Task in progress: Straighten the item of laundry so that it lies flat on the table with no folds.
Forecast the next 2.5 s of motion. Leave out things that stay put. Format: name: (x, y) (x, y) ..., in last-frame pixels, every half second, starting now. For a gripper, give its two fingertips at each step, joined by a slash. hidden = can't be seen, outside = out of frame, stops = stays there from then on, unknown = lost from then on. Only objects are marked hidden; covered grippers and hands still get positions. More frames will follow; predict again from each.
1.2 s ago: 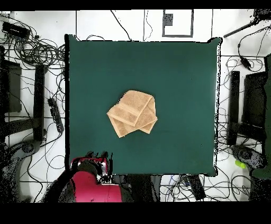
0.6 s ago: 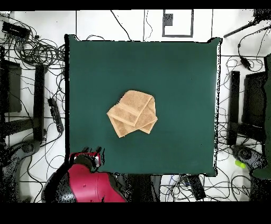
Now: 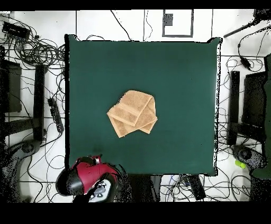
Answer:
robot gripper: (85, 158)/(97, 158) (82, 170)/(93, 169) (78, 175)/(88, 173) (77, 175)/(88, 174) (83, 175)/(94, 174) (90, 172)/(102, 172)

